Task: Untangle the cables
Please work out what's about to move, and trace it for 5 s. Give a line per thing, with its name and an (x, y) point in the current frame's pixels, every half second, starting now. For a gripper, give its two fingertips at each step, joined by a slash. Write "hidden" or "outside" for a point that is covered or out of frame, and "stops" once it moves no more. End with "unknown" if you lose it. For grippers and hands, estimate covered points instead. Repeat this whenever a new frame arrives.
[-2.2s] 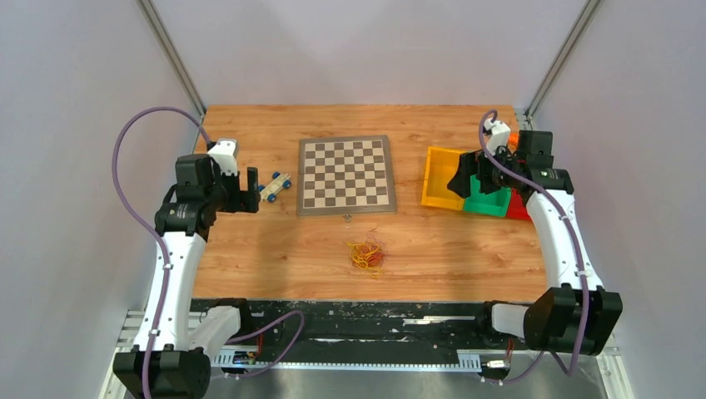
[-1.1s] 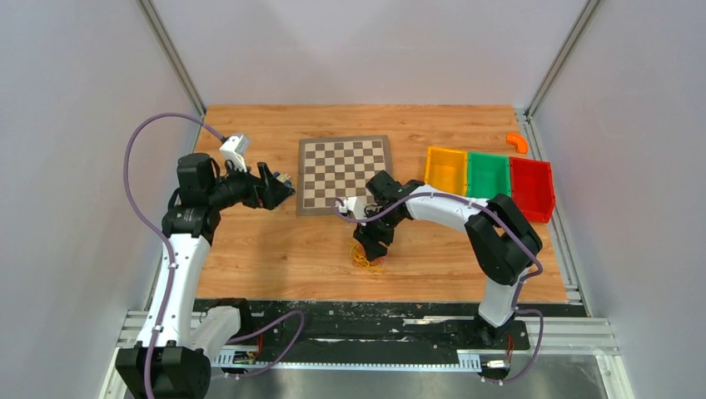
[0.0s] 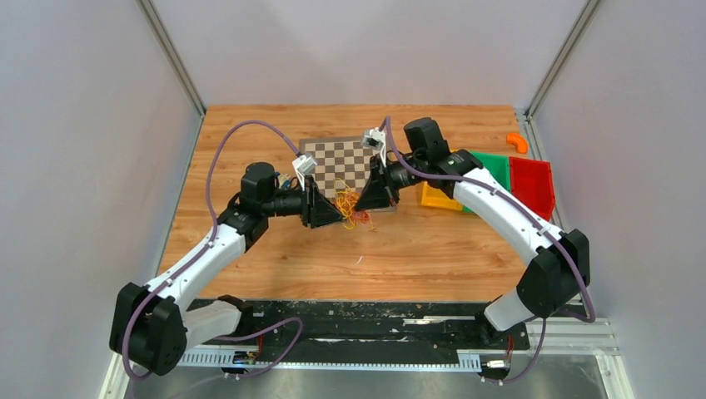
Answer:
yellow cable: (349, 206) (381, 195) (419, 193) (460, 197) (408, 229) (378, 259) stops
orange cable: (351, 207) (359, 202) (309, 210) (220, 228) (279, 232) (328, 230) (341, 224) (361, 201) (386, 185) (435, 175) (501, 178)
orange cable: (355, 213) (385, 202) (422, 199) (465, 203) (414, 233) (384, 261) stops
pink cable: (360, 215) (389, 204) (427, 202) (469, 205) (419, 234) (388, 261) stops
pink cable: (362, 216) (393, 206) (430, 203) (471, 206) (422, 234) (390, 261) stops
robot's left gripper: (343, 213)/(347, 217) (307, 211)/(307, 211) (265, 209)/(265, 209) (219, 222)/(219, 222) (256, 209)/(256, 209) (308, 196)/(308, 196) (330, 191)/(330, 191) (318, 178)/(318, 178) (343, 211)/(343, 211) (347, 191)/(358, 207) (320, 189)/(337, 209)
robot's right gripper: (356, 206)/(356, 206) (403, 190)/(403, 189) (432, 192)/(433, 192) (469, 197)/(469, 196) (406, 226)/(414, 213) (358, 203)/(356, 174) (338, 220)/(335, 203) (364, 201)/(364, 200) (380, 166)/(380, 165) (422, 152)/(422, 152) (538, 139)/(539, 139)

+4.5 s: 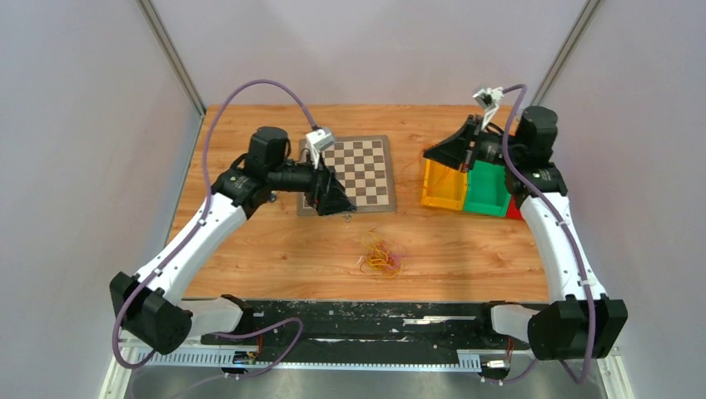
yellow cable: (378, 259) (378, 259) (378, 259) (378, 259) (378, 259) (378, 259) (378, 259) (378, 258) (356, 227) (327, 204) (300, 209)
orange cable: (439, 174) (505, 178) (542, 184) (535, 190) stops
orange cable: (384, 261) (384, 261) (384, 261) (384, 261) (384, 261) (384, 261) (384, 261) (384, 261) (370, 234) (353, 214) (349, 230)
pink cable: (388, 261) (388, 261) (388, 261) (388, 261) (388, 261) (388, 261) (388, 261) (388, 261) (375, 233) (356, 212) (346, 221)
pink cable: (390, 261) (390, 261) (390, 261) (390, 261) (390, 261) (390, 261) (390, 261) (390, 261) (389, 238) (397, 224) (447, 239)
robot's left gripper: (346, 190)/(357, 207) (320, 189)/(337, 209) (321, 190)/(337, 209) (320, 190)/(337, 208) (314, 195)/(332, 210) (339, 236)/(351, 241) (355, 237)/(364, 234) (368, 237)/(373, 234) (350, 217)/(350, 217) (258, 160)/(258, 160) (196, 175)/(196, 175)
robot's right gripper: (424, 152)/(424, 152) (540, 140)/(540, 140) (556, 162)/(556, 162) (535, 178)/(544, 178) (514, 157)/(545, 152) (390, 237)/(402, 226) (384, 256)/(390, 251) (384, 256)/(388, 253) (399, 249)/(399, 249) (444, 236)/(445, 235) (493, 245)/(493, 244)

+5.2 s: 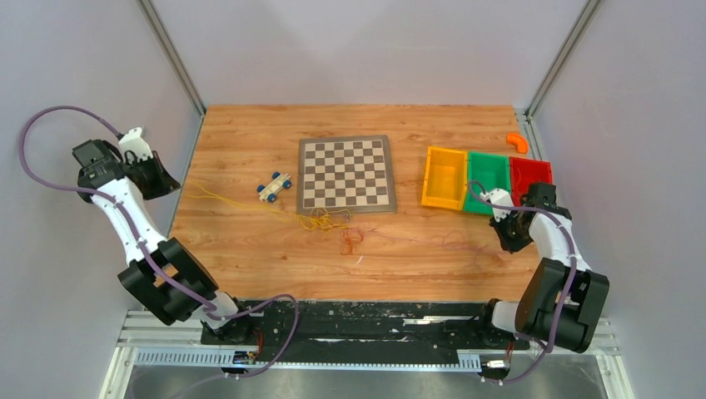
yellow cable: (289, 214) (296, 231) (309, 241) (309, 241) (309, 241) (309, 241) (319, 243) (326, 251) stops
orange cable: (351, 240) (351, 242) (351, 242) (351, 242) (351, 242) (351, 242) (347, 246) (342, 251) stops
pink cable: (344, 227) (344, 230) (346, 233) (346, 233) (346, 233) (353, 229) (355, 202) (355, 184) (351, 164) (344, 141) (342, 103)
pink cable: (474, 247) (472, 212) (411, 228) (406, 220) (409, 216) (398, 237) (393, 239) (389, 239) (386, 239) stops
robot's left gripper: (178, 185)/(178, 185) (220, 199)/(220, 199) (277, 199)/(289, 225) (358, 211)/(360, 239) (369, 217)/(369, 231) (372, 205)/(372, 205) (362, 158)/(362, 158) (368, 151)/(368, 151) (340, 126)/(340, 126) (301, 155)/(321, 174) (312, 200)/(325, 226)
robot's right gripper: (502, 248)/(503, 247) (488, 196)/(489, 195) (423, 196)/(423, 195) (414, 186)/(414, 186) (416, 187)/(417, 187) (417, 208)/(419, 204) (409, 195)/(419, 164) (352, 202)/(353, 166) (335, 192)/(335, 191) (343, 137)/(344, 136) (348, 103)/(348, 102)

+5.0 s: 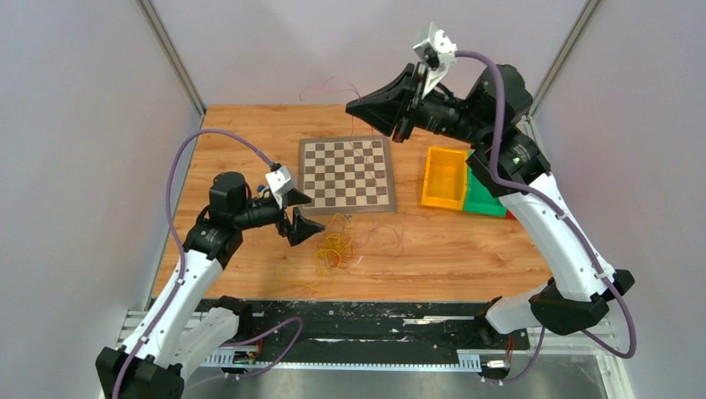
pink cable: (341, 105) (361, 83) (382, 72) (396, 73) (436, 100) (460, 120) (449, 155) (446, 176) (445, 183) stops
pink cable: (383, 239) (378, 241) (376, 248) stops
robot's left gripper: (311, 200)/(325, 225) (361, 200)/(367, 229) (373, 226)/(373, 226) (367, 202)/(374, 229) (351, 190)/(363, 218) (331, 194)/(349, 221) (324, 190)/(344, 215) (319, 190)/(340, 213) (319, 192)/(340, 214) (319, 194)/(339, 216) (315, 219)/(333, 235)
robot's right gripper: (347, 106)/(347, 106) (355, 83)/(355, 82) (381, 61)/(381, 61) (398, 55)/(399, 55) (440, 89)/(441, 89) (460, 107)/(461, 107) (446, 124)/(446, 124) (453, 163)/(453, 163) (442, 180)/(442, 180) (435, 166)/(459, 167) (379, 228)/(395, 209)

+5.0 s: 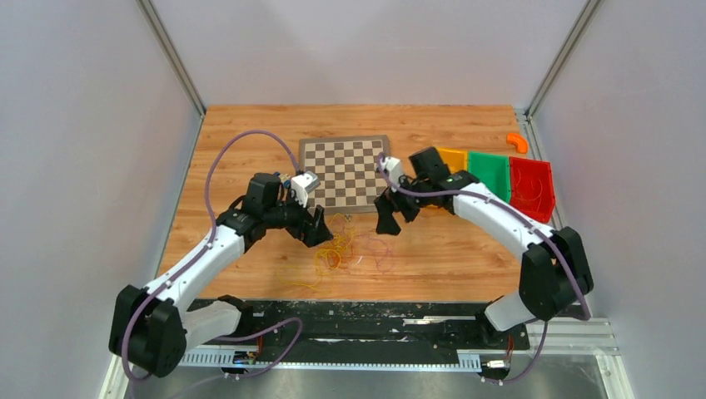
yellow cable: (329, 257) (329, 257) (314, 250) (310, 249) (310, 249) (310, 249) (315, 247) (341, 238) (345, 236) (339, 233) (336, 232)
orange cable: (340, 254) (340, 254) (333, 259) (333, 259) (333, 259) (333, 259) (335, 259) (348, 260) (354, 258) stops
pink cable: (376, 252) (376, 252) (427, 208) (468, 165) (470, 166) (450, 175) (443, 184) stops
robot's left gripper: (315, 220)/(333, 235) (317, 248)/(333, 254) (305, 246)/(305, 246) (299, 244)/(299, 244) (300, 244)/(300, 244) (300, 245)/(300, 245) (304, 243)/(304, 243) (338, 228)/(338, 228) (344, 223)/(344, 223) (329, 219)/(329, 219) (331, 218)/(331, 218)
robot's right gripper: (378, 230)/(394, 210) (379, 245)/(382, 241) (429, 189)/(429, 189) (495, 113)/(495, 112) (478, 137)/(479, 137) (456, 156)/(456, 156) (436, 169)/(458, 161) (389, 213)/(402, 197) (360, 232)/(365, 219) (369, 237)/(380, 223) (334, 257)/(341, 237)

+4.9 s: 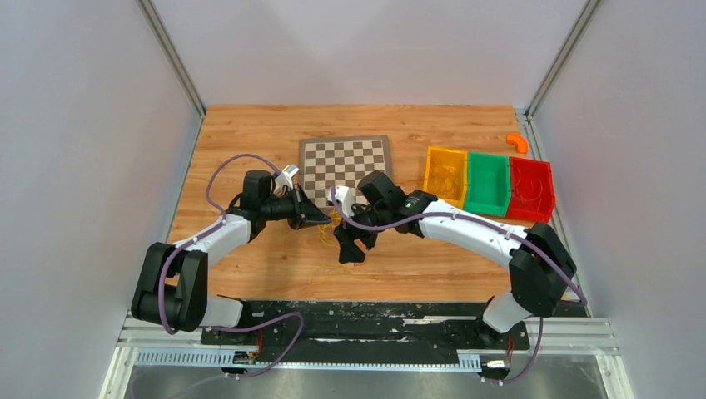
yellow cable: (336, 231) (335, 234) (333, 236) (332, 235) (337, 239) (330, 224) (333, 214) (353, 213) (370, 212) (374, 215) (379, 224)
robot's left gripper: (331, 219)/(331, 219) (332, 218)/(332, 218) (328, 221)/(328, 221) (308, 222)/(317, 215) (301, 188)/(314, 218) (336, 210)/(339, 221) (315, 223)/(319, 229) (309, 231)/(311, 234) (336, 214)/(343, 240) (372, 231)/(372, 254) (374, 250)/(374, 250)
robot's right gripper: (341, 260)/(348, 241) (330, 251)/(339, 231) (337, 247)/(338, 246) (340, 239)/(340, 238) (336, 223)/(336, 222) (328, 199)/(328, 198) (381, 118)/(381, 118) (441, 56)/(442, 56) (421, 102)/(422, 101) (424, 118)/(425, 118) (427, 143)/(427, 142)

